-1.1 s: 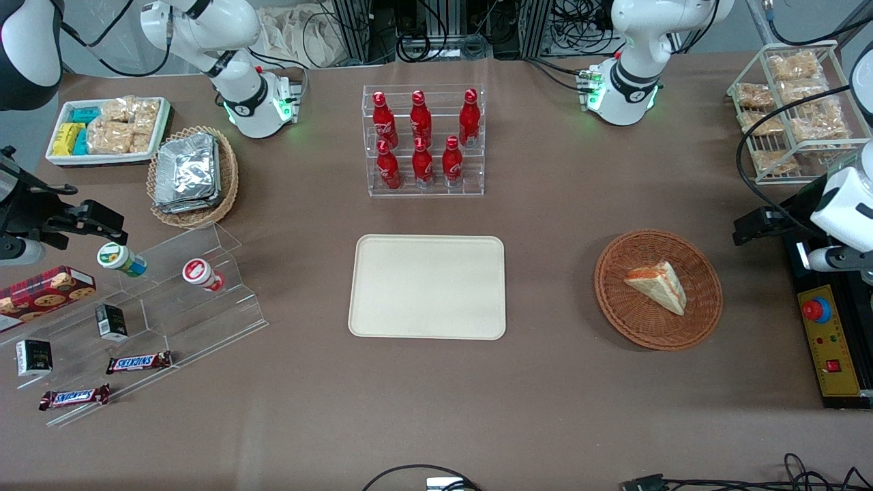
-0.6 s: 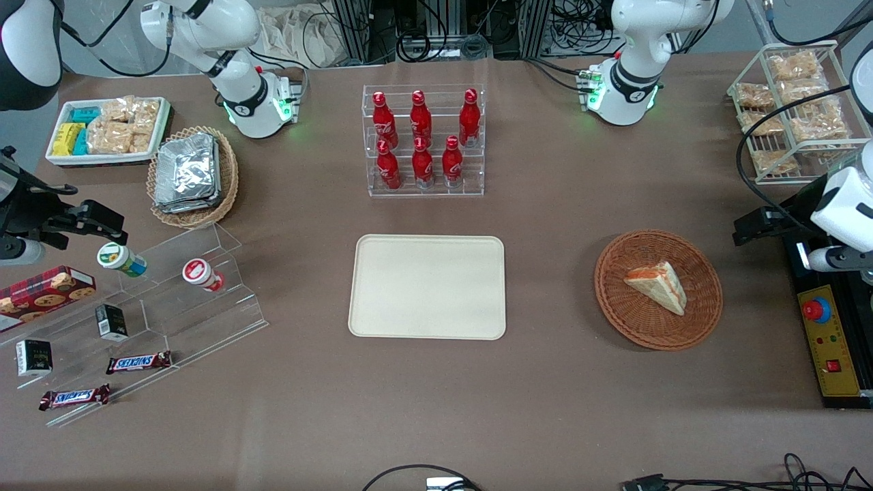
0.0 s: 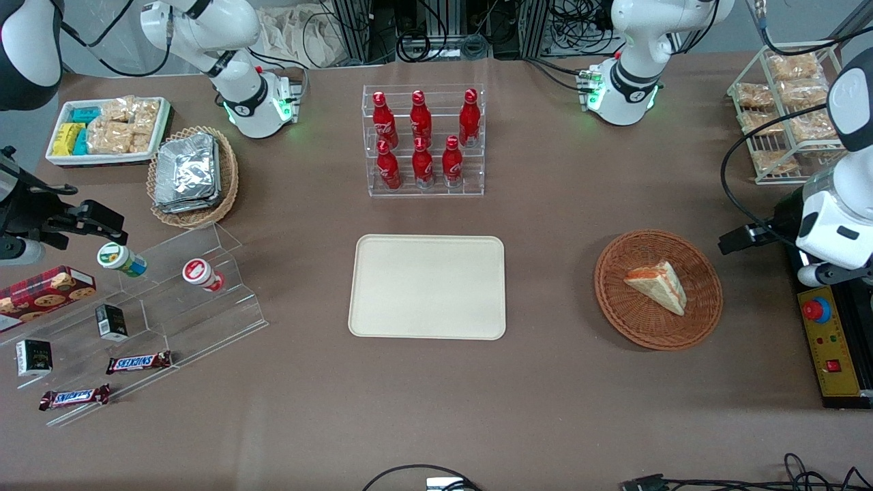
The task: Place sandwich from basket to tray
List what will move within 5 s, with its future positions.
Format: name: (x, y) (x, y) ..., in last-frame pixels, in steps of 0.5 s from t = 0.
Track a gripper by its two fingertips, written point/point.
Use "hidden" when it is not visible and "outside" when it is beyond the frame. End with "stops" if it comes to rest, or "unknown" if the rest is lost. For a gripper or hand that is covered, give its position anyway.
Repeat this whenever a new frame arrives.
triangular sandwich: (659, 285) (659, 285) (659, 285) (659, 285) (659, 285) (659, 285) (670, 290) (701, 293) (693, 290) (659, 286) hidden
gripper: (725, 249)/(773, 234) (714, 268)/(751, 245) (682, 285)/(709, 259) (662, 292)/(685, 264) (653, 289)/(674, 262) (652, 288)/(664, 269) (661, 288)/(668, 277) (691, 294)/(696, 287) (717, 281)/(724, 274) (624, 265)/(634, 262) (541, 259)/(550, 259)

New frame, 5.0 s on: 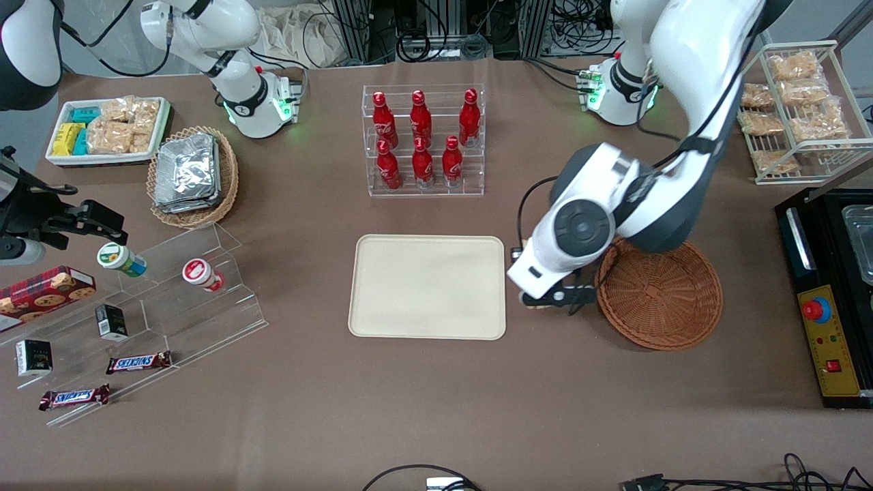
gripper: (537, 260)/(546, 260) (497, 266)/(506, 266) (487, 276)/(494, 276) (480, 278)/(500, 277) (472, 278)/(509, 277) (471, 283)/(509, 279) (491, 276)/(532, 269) (546, 247)/(590, 234) (640, 232)/(689, 222) (730, 213)/(785, 207) (747, 221)/(803, 216)

